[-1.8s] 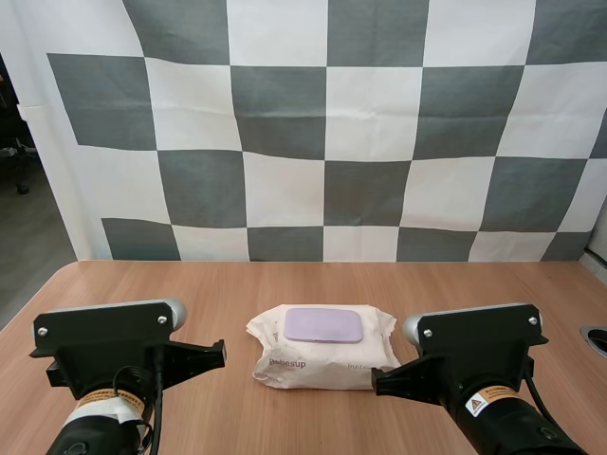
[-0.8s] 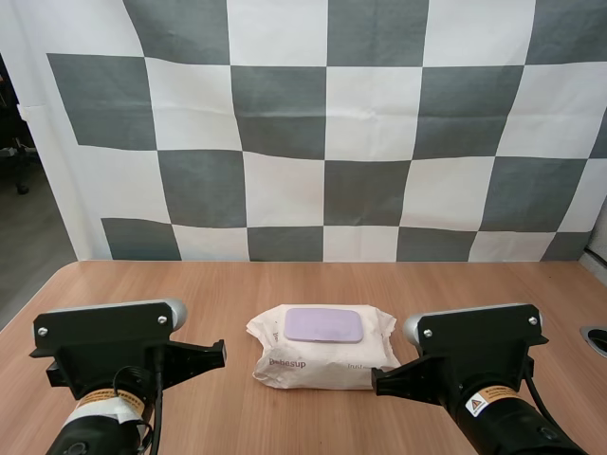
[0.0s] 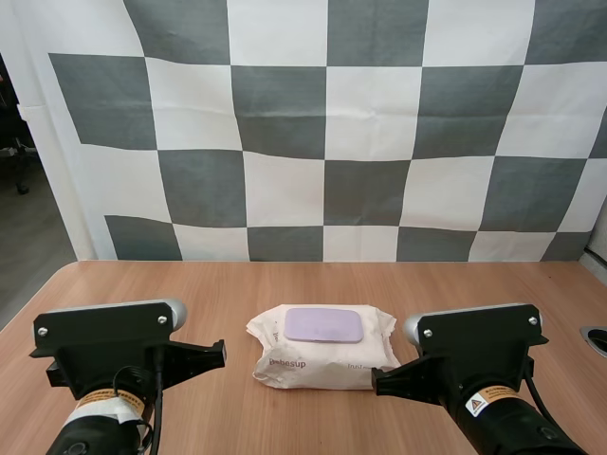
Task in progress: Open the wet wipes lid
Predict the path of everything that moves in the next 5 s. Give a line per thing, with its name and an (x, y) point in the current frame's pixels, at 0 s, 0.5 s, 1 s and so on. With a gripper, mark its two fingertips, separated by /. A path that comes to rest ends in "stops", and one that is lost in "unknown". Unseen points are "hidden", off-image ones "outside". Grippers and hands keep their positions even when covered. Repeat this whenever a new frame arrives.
robot's left gripper: (161, 318)/(161, 318) (161, 318)/(161, 318) (161, 318)/(161, 318) (161, 314)/(161, 314) (130, 237)/(130, 237) (121, 233)/(121, 233) (157, 263)/(157, 263) (176, 284)/(185, 290) (178, 314)/(216, 349) (217, 338)/(251, 375) (233, 348)/(266, 383)
robot's right gripper: (426, 339)/(426, 339) (426, 339)/(426, 339) (426, 339)/(426, 339) (427, 337)/(427, 337) (441, 273)/(441, 273) (449, 251)/(449, 251) (425, 258)/(425, 258) (405, 267)/(420, 259) (392, 279)/(433, 250) stops

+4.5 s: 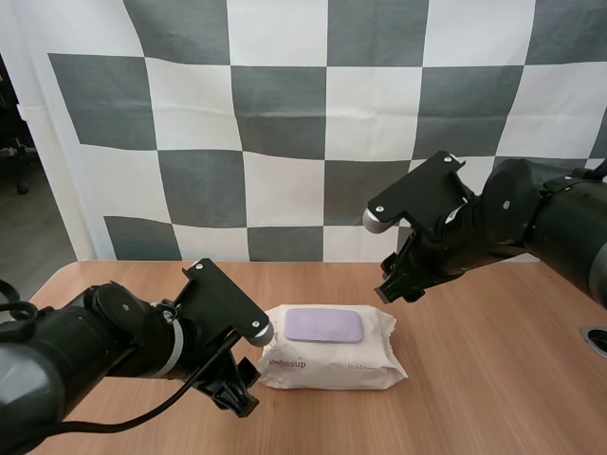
robot's left gripper: (217, 338)/(251, 375) (233, 348)/(266, 383) (253, 347)/(281, 385) (265, 351)/(293, 384) (274, 351)/(301, 380) (295, 388)/(304, 394) (294, 378)/(297, 380) stops
robot's right gripper: (393, 279)/(433, 248) (393, 279)/(433, 248) (393, 280)/(433, 249) (392, 281)/(433, 250) (392, 282)/(432, 252) (389, 288)/(430, 258) (358, 317)/(392, 282) (349, 351)/(360, 298) (354, 359)/(354, 305) (342, 366)/(333, 313) (340, 348)/(333, 298)

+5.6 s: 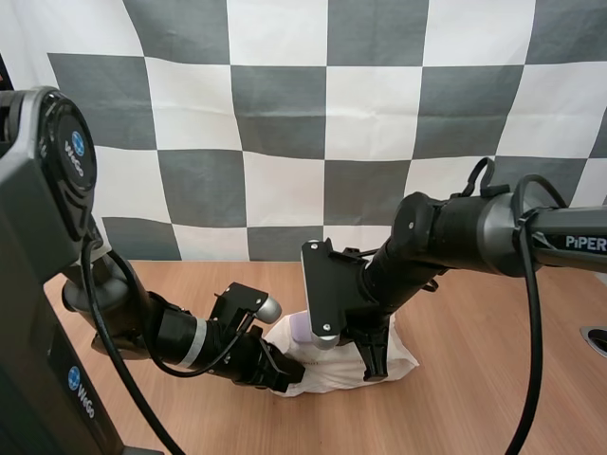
purple wipes lid: (329, 325) (326, 320) (324, 312) (323, 302) (320, 295) (316, 295) (318, 304) (316, 302) (321, 298) (332, 298) (341, 298)
robot's left gripper: (295, 380)/(297, 382) (295, 380)/(297, 381) (295, 382)/(297, 383) (295, 383)/(297, 385) (297, 385)/(298, 386) (297, 385)/(298, 386) (297, 385)/(298, 385) (297, 385)/(298, 386) (294, 401)/(295, 402) (278, 364)/(300, 388) (272, 317)/(294, 347)
robot's right gripper: (338, 339)/(336, 328) (336, 328)/(336, 326) (336, 310)/(336, 309) (335, 296)/(335, 295) (332, 285)/(332, 284) (327, 292)/(327, 292) (327, 302)/(327, 302) (325, 300)/(325, 300) (347, 251)/(347, 251) (407, 240)/(407, 240) (437, 223)/(437, 223)

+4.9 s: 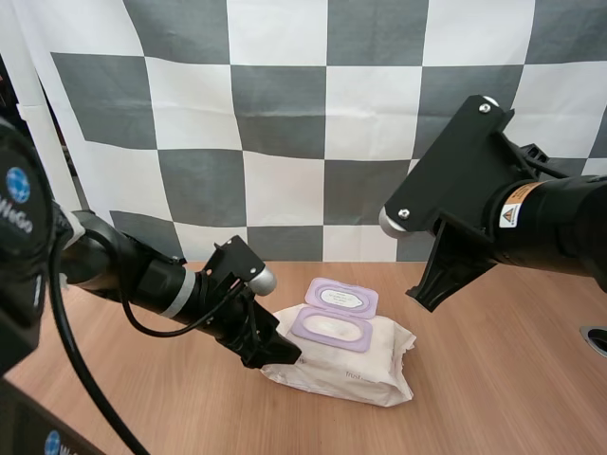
robot's left gripper: (274, 329)/(294, 358) (262, 248)/(294, 279) (289, 213)/(293, 216) (221, 177)/(221, 177) (127, 196)/(127, 196) (113, 223)/(113, 223) (155, 300)/(155, 300) (168, 322)/(168, 322) (170, 324)/(170, 324) (167, 322)/(167, 322) (166, 319)/(166, 319)
robot's right gripper: (436, 224)/(436, 224) (440, 217)/(440, 217) (459, 207)/(459, 207) (497, 162)/(497, 162) (480, 177)/(480, 177) (453, 251)/(453, 251) (433, 316)/(433, 316) (437, 338)/(437, 338) stops

